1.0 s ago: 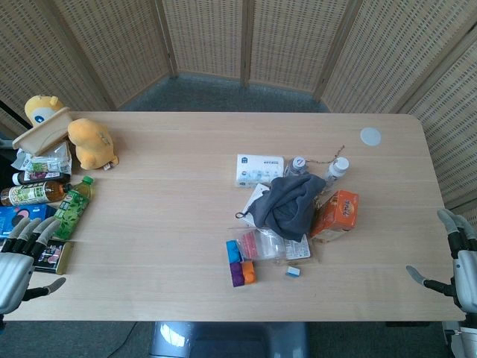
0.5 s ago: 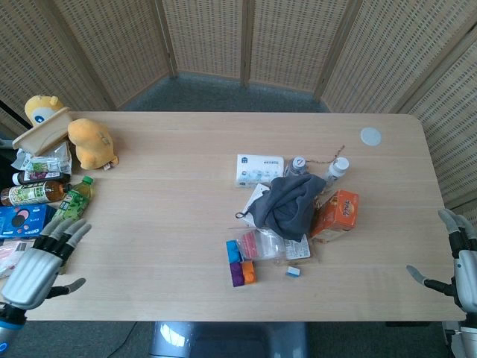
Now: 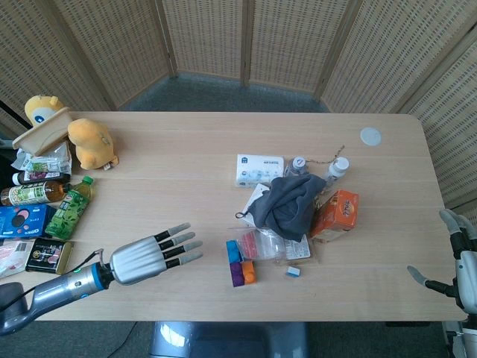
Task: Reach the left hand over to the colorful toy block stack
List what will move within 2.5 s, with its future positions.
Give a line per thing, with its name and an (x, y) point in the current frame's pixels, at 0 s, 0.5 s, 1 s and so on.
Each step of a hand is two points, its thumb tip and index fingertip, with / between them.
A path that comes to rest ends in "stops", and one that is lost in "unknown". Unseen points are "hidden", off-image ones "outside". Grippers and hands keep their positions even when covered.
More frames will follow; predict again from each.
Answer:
colorful toy block stack: (241, 262) (241, 262) (241, 262) (241, 262) (239, 260) (226, 232)
left hand: (171, 265)/(202, 254) (219, 271)/(247, 269) (245, 278)/(272, 278) (244, 281)/(263, 281) (239, 280)/(256, 279) (229, 255)/(246, 254)
right hand: (408, 267)/(441, 211) (410, 267)/(444, 211) (415, 266)/(453, 209) (418, 264)/(456, 208) (418, 265)/(457, 208) (416, 265)/(452, 209)

